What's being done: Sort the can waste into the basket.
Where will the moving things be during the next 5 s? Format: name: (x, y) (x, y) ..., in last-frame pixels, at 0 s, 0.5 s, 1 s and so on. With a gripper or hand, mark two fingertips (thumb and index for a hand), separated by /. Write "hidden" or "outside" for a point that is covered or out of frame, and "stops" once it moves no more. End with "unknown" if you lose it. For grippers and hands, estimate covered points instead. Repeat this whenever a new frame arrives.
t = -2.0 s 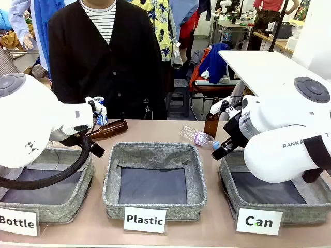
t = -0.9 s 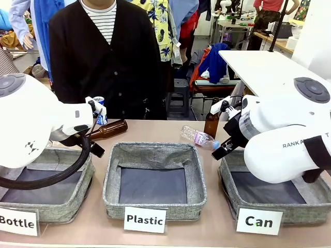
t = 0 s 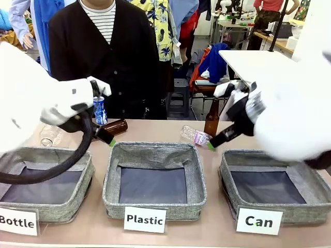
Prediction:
small plastic bottle with pink label: (199, 137) (199, 137) (199, 137) (199, 137) (199, 138) (198, 138) (195, 130) (186, 135) (165, 158) (136, 182) (134, 187)
hand on the right: outside outside outside (169, 118)/(180, 113) (173, 125)/(184, 120) (179, 136)/(191, 131) (178, 130)/(192, 124) (169, 130)/(184, 124) (163, 136)/(178, 131) (167, 127)/(182, 121) (158, 108)/(164, 106)
robot's left gripper: (112, 144)/(93, 134) (48, 122)/(40, 127) outside outside outside (49, 84)/(42, 90) (68, 106)/(57, 102) (73, 107)/(64, 102) (81, 111)/(76, 103) (91, 113)/(87, 105) (101, 112)/(96, 104)
robot's right gripper: (228, 135)/(209, 144) (285, 108)/(284, 93) outside outside outside stops

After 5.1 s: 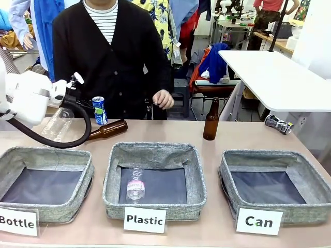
small plastic bottle with pink label: (136, 187) (145, 187) stops
blue drink can: (100, 111) (101, 111) (97, 107) (66, 112) hidden hidden (122, 149) (220, 153) (275, 153) (274, 155) (265, 163)
brown glass bottle: (107, 131) (107, 131) (107, 131) (107, 131) (107, 131) (107, 131) hidden (106, 130) (97, 124) (78, 127) (64, 151)
hand on the left: outside outside outside outside (99, 96)/(103, 101) (112, 113)/(113, 121) outside (111, 123)/(117, 133) (102, 117)/(108, 127) (86, 110)/(91, 122) (77, 111)/(80, 122)
robot's left gripper: (102, 112)/(97, 105) (107, 111)/(105, 109) (106, 109)/(104, 106) (72, 114)/(74, 111) outside outside (47, 153)/(60, 144) (249, 167)/(253, 156) (284, 163)/(283, 155) (287, 162)/(285, 148) (281, 166)/(280, 148)

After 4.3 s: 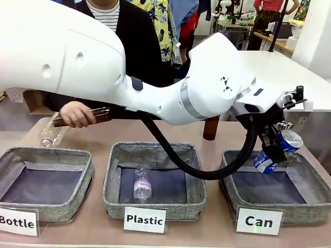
blue drink can: (278, 152) (268, 159) (259, 167) (250, 175) stops
brown glass bottle: (84, 117) (70, 141) (56, 165) (41, 189) stops
hand on the left: (90, 110)/(95, 122) (81, 110)/(84, 122) (71, 111)/(73, 122) (62, 112)/(62, 122) outside outside outside outside outside outside outside
hand on the right: outside outside outside outside outside outside outside outside (182, 113)/(189, 111) (203, 120)/(218, 121) (206, 130)/(219, 131)
robot's left gripper: (288, 160)/(286, 152) (282, 168)/(281, 153) (280, 163)/(279, 140) (281, 159)/(276, 137) (238, 142)/(231, 125) (181, 105)/(177, 99) (25, 82)/(46, 97) outside stops
robot's right gripper: outside outside outside outside outside outside (303, 114)/(323, 84) (301, 126)/(309, 100) (299, 127)/(310, 99) (299, 127)/(310, 99) (292, 130)/(283, 119)

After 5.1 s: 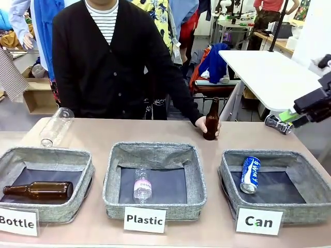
brown glass bottle: (40, 190) (40, 190) (40, 190) (40, 190) (38, 192) (36, 194) (35, 197) stops
brown glass bottle: (212, 120) (158, 120) (104, 120) (60, 148) (58, 158) (56, 168) (54, 178) (53, 182) stops
crushed black can: (279, 125) (279, 125) (279, 125) (279, 125) (279, 125) (279, 125) (279, 125) (279, 125) (278, 125) (276, 126) (288, 114)
hand on the left: outside outside outside outside outside outside outside outside outside (89, 115)/(88, 120) (74, 114)/(61, 117)
hand on the right: (206, 132)/(218, 132) (159, 130)/(166, 134) (111, 128)/(113, 135) (67, 145)/(63, 154) (92, 135)/(90, 143) (117, 126)/(117, 131) (142, 117)/(144, 120) outside outside outside outside
robot's left gripper: outside outside outside outside outside outside outside outside (5, 144)/(20, 157) outside/(14, 150) outside/(14, 150)
robot's right gripper: (294, 125)/(281, 118) (329, 102)/(304, 105) (314, 108)/(293, 112) (306, 100)/(290, 107) (292, 113)/(279, 119) (287, 116)/(275, 122) (286, 119)/(274, 125) (284, 124)/(273, 129) (281, 127)/(272, 130) (278, 129)/(274, 131) (286, 117)/(281, 119)

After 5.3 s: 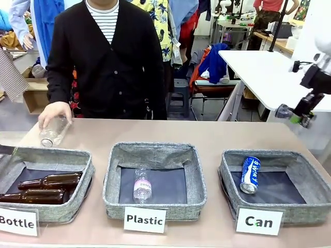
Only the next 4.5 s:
small plastic bottle with pink label: (142, 187) (142, 187) (142, 187) (142, 187) (142, 187) (132, 186) (127, 185) stops
crushed black can: (295, 116) (300, 156) (299, 174) (298, 192) (297, 199) stops
large clear plastic bottle: (56, 128) (54, 128) (87, 127) (119, 126) (142, 141) (150, 170) (151, 182) (153, 185) stops
hand on the left: (71, 123)/(44, 128) (68, 129)/(42, 129) (95, 121)/(77, 128) (122, 114)/(112, 127) (148, 128)/(140, 143) (157, 139)/(154, 149) (123, 115)/(125, 120) outside outside outside
robot's right gripper: (296, 121)/(292, 123) (299, 157)/(301, 162) (303, 155)/(310, 163) (300, 149)/(310, 161) (287, 137)/(298, 126) (292, 107)/(301, 80) (289, 113)/(297, 87) stops

